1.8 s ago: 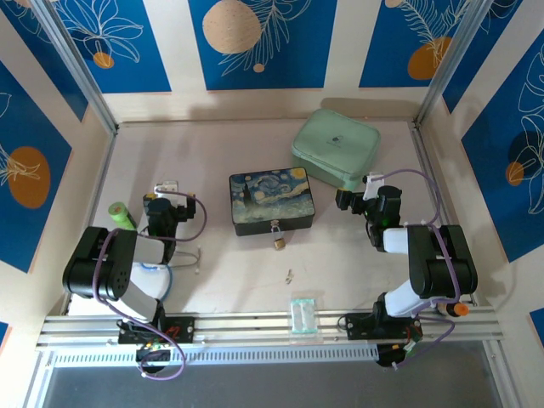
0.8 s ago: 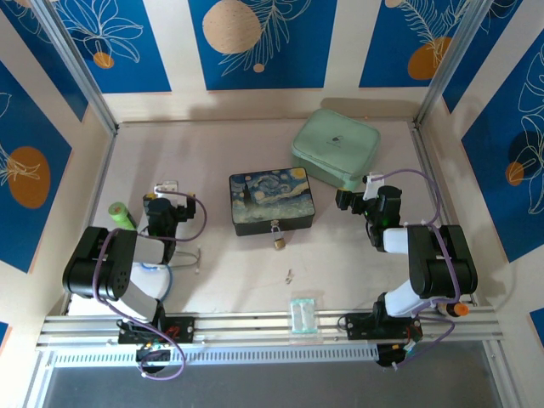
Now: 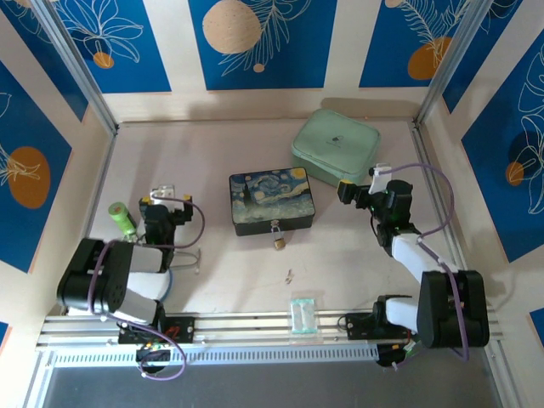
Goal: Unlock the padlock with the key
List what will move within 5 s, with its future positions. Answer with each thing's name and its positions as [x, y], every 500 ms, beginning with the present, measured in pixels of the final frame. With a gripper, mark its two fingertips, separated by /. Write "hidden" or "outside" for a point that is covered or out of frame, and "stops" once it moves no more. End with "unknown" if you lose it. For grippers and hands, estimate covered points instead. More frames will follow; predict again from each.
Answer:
small silver key: [289, 276] [289, 276] hidden hidden hidden hidden hidden hidden [275, 261] [272, 255] [270, 248]
robot's left gripper: [152, 198]/[182, 196] [151, 183]/[178, 171] [203, 226]/[226, 215] [223, 249]/[245, 239] [228, 254]/[251, 244] [228, 254]/[251, 245] [229, 255]/[252, 246] [242, 245]/[259, 242] [261, 241]/[270, 242] [268, 239]/[274, 240] [274, 239]/[274, 239]
robot's right gripper: [344, 181]/[372, 180] [339, 191]/[362, 199] [298, 245]/[322, 247] [283, 273]/[298, 273] [282, 278]/[295, 278] [282, 278]/[292, 278] [289, 278]/[291, 277] [290, 278]/[290, 277] [278, 263]/[278, 263] [274, 251]/[274, 251] [272, 248]/[272, 248]

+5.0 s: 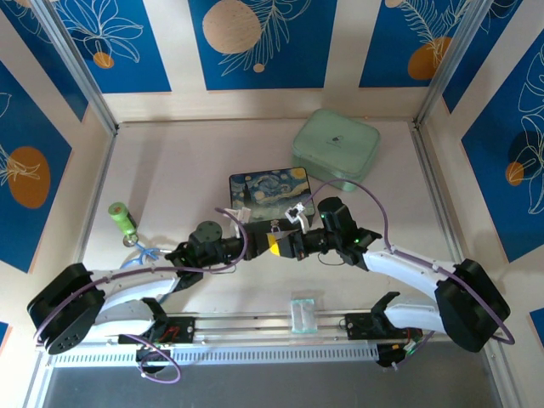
small silver key: [270, 248] [268, 233] [266, 222] [264, 221] [267, 223] [277, 229] [299, 243] [305, 251] [305, 253] [300, 253] [295, 250]
robot's left gripper: [274, 239]/[274, 239] [266, 225]/[266, 225] [265, 213]/[265, 213] [262, 212]/[263, 212] [262, 212]/[262, 211] [248, 222]/[264, 214] [258, 243]/[275, 242] [263, 243]/[278, 242] [276, 239]/[284, 238] [282, 240]/[285, 239] [286, 236]/[288, 235]
robot's right gripper: [272, 248]/[272, 248] [273, 229]/[284, 230] [270, 217]/[273, 219] [263, 218]/[264, 219] [264, 218]/[264, 218] [281, 230]/[281, 230] [306, 244]/[306, 245] [309, 252]/[310, 253] [309, 254]/[309, 255] [303, 253]/[303, 253] [297, 249]/[297, 249]

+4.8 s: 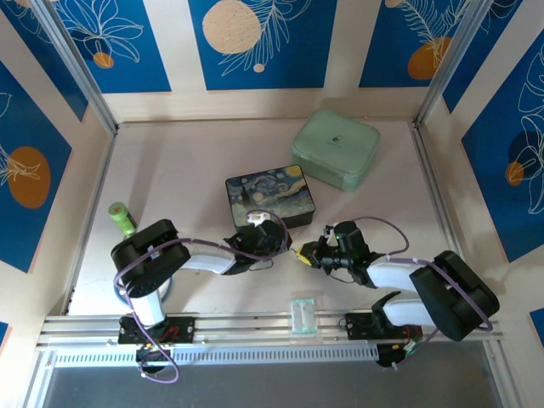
small silver key: [295, 252] [294, 247] [294, 243] [294, 242] [293, 241] [294, 241] [295, 241] [294, 241] [292, 240] [289, 237] [285, 238]
Starry Night tin box: [270, 200] [269, 198] [268, 197] [267, 196] [266, 196] [267, 196] [267, 196] [267, 196] [264, 194] [260, 193] [257, 193]
robot's left gripper: [286, 238]/[288, 237] [286, 234]/[288, 233] [287, 233]/[288, 231] [287, 232]/[288, 231] [287, 232]/[288, 231] [287, 232]/[288, 231] [287, 233]/[288, 231] [287, 233]/[288, 231] [286, 231]/[288, 230] [283, 230]/[284, 228] [279, 230]/[280, 229]
robot's right gripper: [299, 252]/[299, 252] [297, 247]/[297, 247] [300, 244]/[300, 244] [299, 243]/[299, 243] [298, 242]/[298, 243] [300, 242]/[300, 243] [300, 243]/[300, 244] [300, 242]/[300, 243] [298, 240]/[298, 241] [294, 236]/[294, 237] [289, 237]/[289, 237]

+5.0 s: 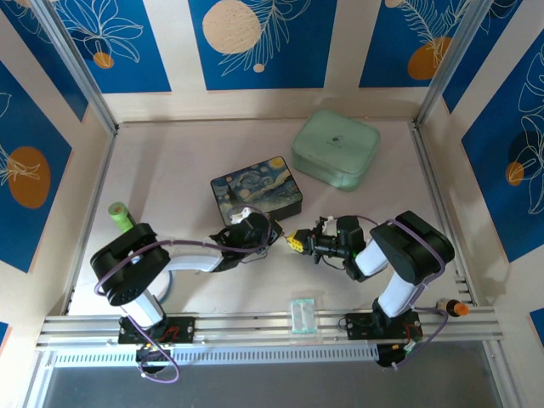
small silver key: [285, 238] [285, 239] [286, 240] [286, 242] [286, 242] [286, 243] hidden hidden hidden hidden [286, 252]
brass padlock: [276, 229] [277, 231] [279, 232] [280, 233] [280, 234] [280, 235] [280, 236] [280, 237] [280, 239] stops
Starry Night tin box: [257, 193] [259, 194] [262, 196] [265, 197] [265, 198] [266, 198] [268, 200] [270, 202] stops
robot's left gripper: [279, 230]/[280, 229] [278, 228]/[279, 227] [281, 233]/[283, 232] [282, 234]/[283, 233] [282, 236]/[283, 234] [281, 237]/[283, 236] stops
robot's right gripper: [288, 237]/[289, 237] [284, 232]/[285, 234] [290, 230]/[292, 236] [292, 235]/[294, 238] [289, 244]/[290, 244] [288, 241]/[290, 241] [289, 251]/[296, 249] [284, 250]/[290, 248] [288, 246]/[292, 246] [288, 248]/[295, 249] [292, 246]/[300, 248]

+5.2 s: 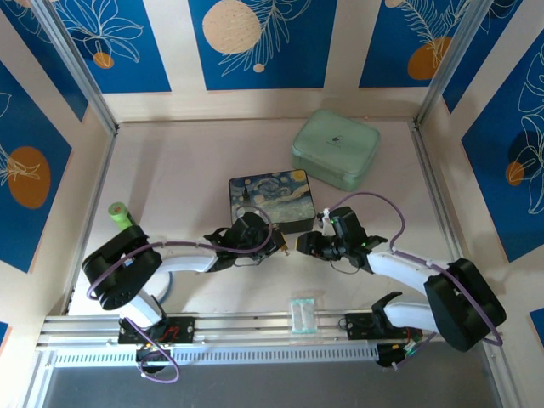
small silver key: [286, 252] [284, 256] [283, 256] hidden hidden hidden [283, 253] [280, 256] [276, 260] [273, 258] hidden
brass padlock: [281, 242] [280, 245] [279, 244] [278, 243] [277, 242] [277, 243] [278, 243] [276, 246] [273, 249] [271, 248] hidden
robot's left gripper: [283, 243]/[284, 241] [280, 246]/[281, 245] [281, 245]/[283, 244] [281, 245]/[283, 244] [279, 243]/[281, 242] [280, 243]/[281, 242] [279, 244]/[281, 243] [279, 245]/[280, 244] [273, 250]/[275, 250] [269, 247]/[271, 247] [267, 247]/[272, 247]
robot's right gripper: [297, 245]/[306, 247] [294, 240]/[306, 240] [284, 257]/[293, 253] [284, 254]/[287, 253] [281, 252]/[282, 252] [281, 253]/[283, 253] [283, 251]/[289, 253] [290, 247]/[298, 249] [289, 216]/[302, 217] [285, 213]/[297, 213] [285, 212]/[298, 213]

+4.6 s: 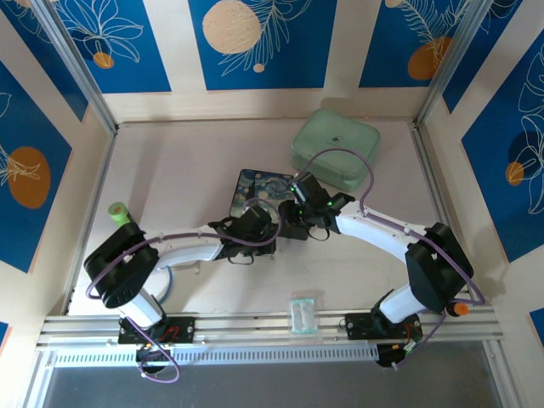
small silver key: [272, 258] hidden hidden hidden hidden hidden hidden hidden hidden [246, 253] hidden
brass padlock: [271, 247] hidden hidden hidden hidden hidden hidden hidden hidden [256, 246] hidden
robot's left gripper: [269, 247]/[271, 247] [262, 250]/[268, 250] [259, 250]/[262, 251] [255, 250]/[260, 251] [249, 249]/[255, 251] [243, 254]/[251, 256] [246, 253]/[255, 256] [242, 240]/[269, 249] [220, 226]/[250, 224] [219, 230]/[247, 226] [218, 231]/[246, 228]
robot's right gripper: [285, 213]/[298, 213] [285, 212]/[297, 212] [282, 210]/[294, 211] [281, 210]/[293, 211] [278, 210]/[290, 211] [278, 210]/[289, 211] [278, 209]/[289, 211] [273, 211]/[294, 212] [269, 236]/[293, 232] [257, 254]/[274, 251] [250, 248]/[264, 246]

